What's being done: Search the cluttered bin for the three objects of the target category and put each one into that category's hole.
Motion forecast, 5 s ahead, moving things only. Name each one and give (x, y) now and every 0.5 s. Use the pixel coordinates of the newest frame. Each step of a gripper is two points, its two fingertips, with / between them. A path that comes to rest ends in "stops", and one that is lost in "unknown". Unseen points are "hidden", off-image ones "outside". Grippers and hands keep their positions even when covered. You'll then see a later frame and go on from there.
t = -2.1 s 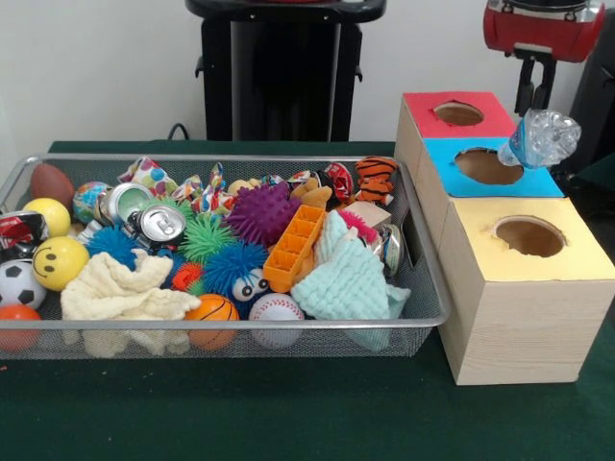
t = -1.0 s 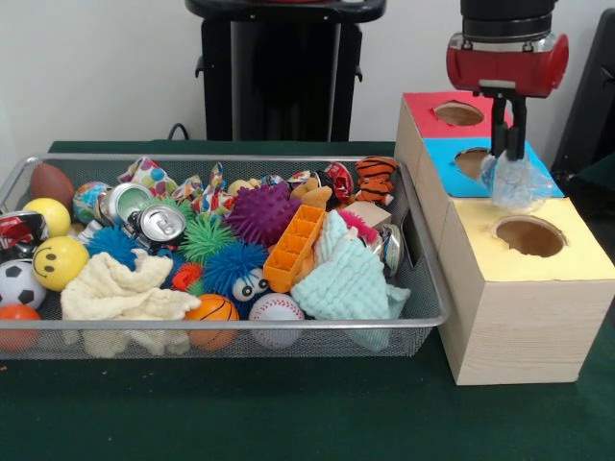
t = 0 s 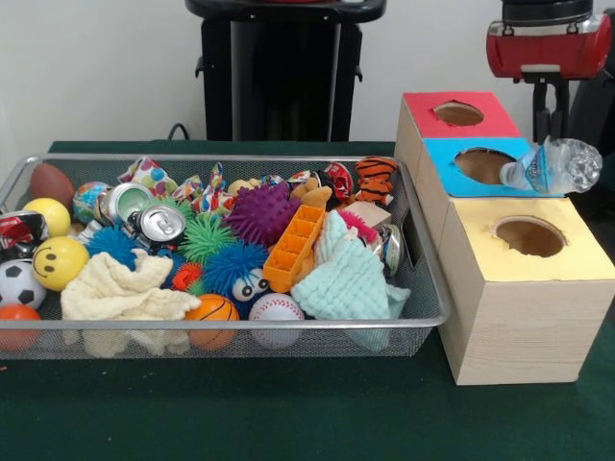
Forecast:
crushed clear plastic bottle: (554, 167) (546, 161) (538, 155) (548, 155) (539, 151) (539, 126) (535, 117) (522, 121) (511, 131) (511, 145) (515, 154)
gripper: (544, 146)/(544, 146) (532, 138)/(532, 138) (521, 135)/(521, 135) (532, 134)/(532, 134) (524, 129)/(524, 129) (526, 105)/(526, 105) (522, 95)/(522, 95) (512, 97)/(512, 97) (494, 105)/(494, 105) (496, 128)/(496, 128) (503, 132)/(503, 132)

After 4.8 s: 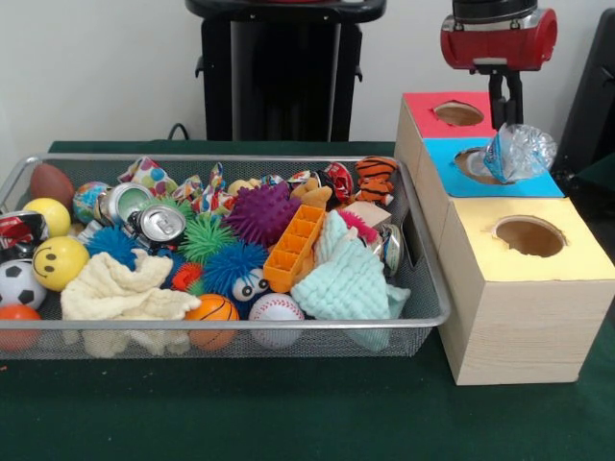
crushed clear plastic bottle: (515, 154) (516, 154) (505, 156) (495, 160) (501, 163) (515, 164) (514, 163) (509, 163) hidden hidden hidden
gripper: (501, 132)/(501, 132) (503, 131)/(503, 131) (483, 132)/(483, 132) (479, 146)/(479, 146) (480, 160)/(480, 160) (499, 164)/(467, 161) (497, 158)/(463, 155) (497, 136)/(463, 133) (503, 92)/(468, 90) (507, 88)/(470, 87) (481, 90)/(481, 90)

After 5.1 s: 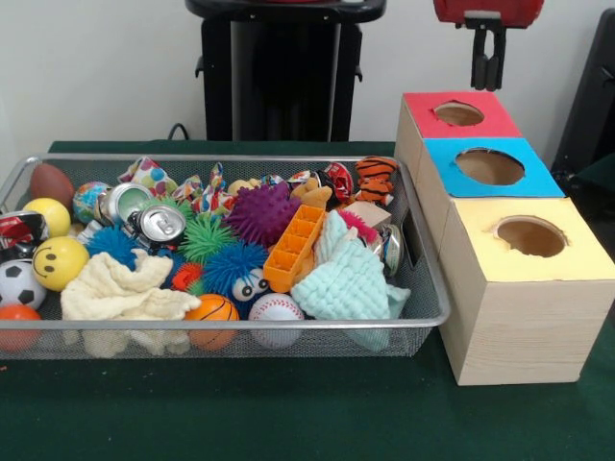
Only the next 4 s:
gripper: (480, 90)/(480, 90) (463, 80)/(463, 80) (438, 61)/(438, 61) (450, 66)/(413, 59) (450, 72)/(413, 65) (428, 82)/(392, 75) (456, 68)/(418, 65) (434, 53)/(398, 50) (399, 59)/(366, 54)

